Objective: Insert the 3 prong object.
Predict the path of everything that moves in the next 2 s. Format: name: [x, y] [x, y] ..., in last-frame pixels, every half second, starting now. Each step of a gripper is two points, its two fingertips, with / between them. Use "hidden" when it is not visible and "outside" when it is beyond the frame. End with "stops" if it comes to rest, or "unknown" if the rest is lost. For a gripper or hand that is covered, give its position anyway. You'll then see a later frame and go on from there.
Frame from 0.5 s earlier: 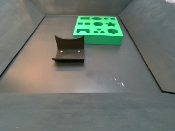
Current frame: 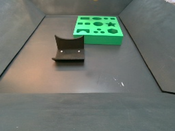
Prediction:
orange three-prong peg: [97, 0] [99, 3] [100, 14] [101, 19] [102, 22]
robot gripper: outside [91, 1]/[105, 0] [92, 13]/[106, 11] [93, 18]/[107, 17] [94, 21]/[107, 19]

